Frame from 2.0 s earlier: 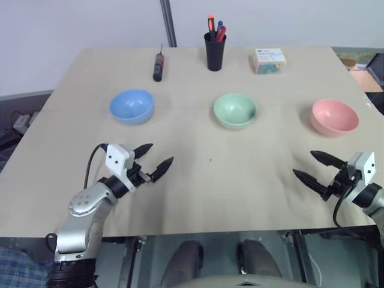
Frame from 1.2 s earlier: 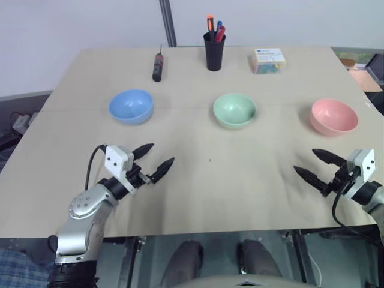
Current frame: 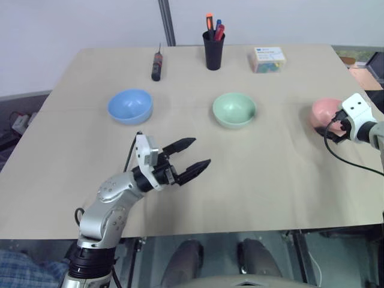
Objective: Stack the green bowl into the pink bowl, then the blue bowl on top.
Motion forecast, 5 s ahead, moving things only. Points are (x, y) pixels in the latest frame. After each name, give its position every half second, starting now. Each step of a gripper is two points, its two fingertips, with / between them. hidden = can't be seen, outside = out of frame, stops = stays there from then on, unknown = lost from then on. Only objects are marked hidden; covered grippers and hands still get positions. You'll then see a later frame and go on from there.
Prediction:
pink bowl: (334, 117) (299, 131) (264, 144) (234, 158) (235, 158) (232, 158) stops
green bowl: (235, 111) (233, 110) (231, 109) (233, 109) (233, 109) (229, 107) (229, 110) (227, 106) (227, 103) (232, 109) (228, 142)
blue bowl: (130, 107) (128, 107) (126, 107) (129, 106) (129, 106) (122, 106) (121, 106) (119, 107) (117, 107) (119, 107) (123, 106)
left gripper: (196, 139)/(211, 160) (190, 141)/(206, 162) (185, 144)/(200, 163) (184, 143)/(199, 162) (184, 139)/(200, 158) (166, 127)/(185, 142) (157, 131)/(178, 145) (157, 131)/(178, 145) (157, 131)/(178, 146) (160, 130)/(180, 145) (167, 125)/(186, 141)
right gripper: (329, 116)/(314, 128) (297, 135)/(287, 147) (266, 154)/(260, 165) (236, 160)/(239, 171) (241, 125)/(245, 158) (241, 106)/(230, 121) (229, 119)/(222, 130) (228, 115)/(221, 126) (227, 114)/(223, 122) (227, 119)/(223, 127) (222, 145)/(224, 160)

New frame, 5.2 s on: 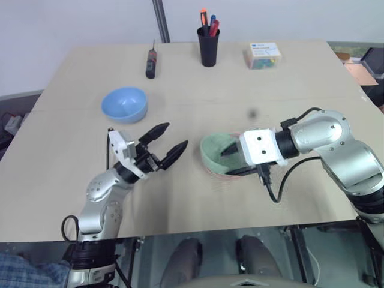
green bowl: (226, 155) (232, 156) (232, 156) (232, 156) (232, 156) (236, 154) (237, 156) (239, 156) stops
blue bowl: (125, 105) (125, 105) (125, 105) (123, 105) (130, 104) (200, 104) (236, 122) (245, 141) (238, 147) (237, 149) (241, 151)
left gripper: (170, 123)/(188, 140) (157, 118)/(176, 135) (139, 112)/(161, 129) (126, 109)/(146, 123) (143, 113)/(150, 117) (206, 118)/(212, 122) (230, 139)/(234, 148) (233, 159)/(236, 170) (227, 162)/(229, 173) (231, 162)/(230, 172) (234, 141)/(231, 165)
right gripper: (220, 155)/(224, 173) (242, 127)/(241, 155) (269, 103)/(260, 133) (292, 86)/(277, 117) (294, 93)/(280, 126) (301, 115)/(291, 144) (313, 134)/(304, 161) (320, 146)/(312, 171) (323, 148)/(315, 176) stops

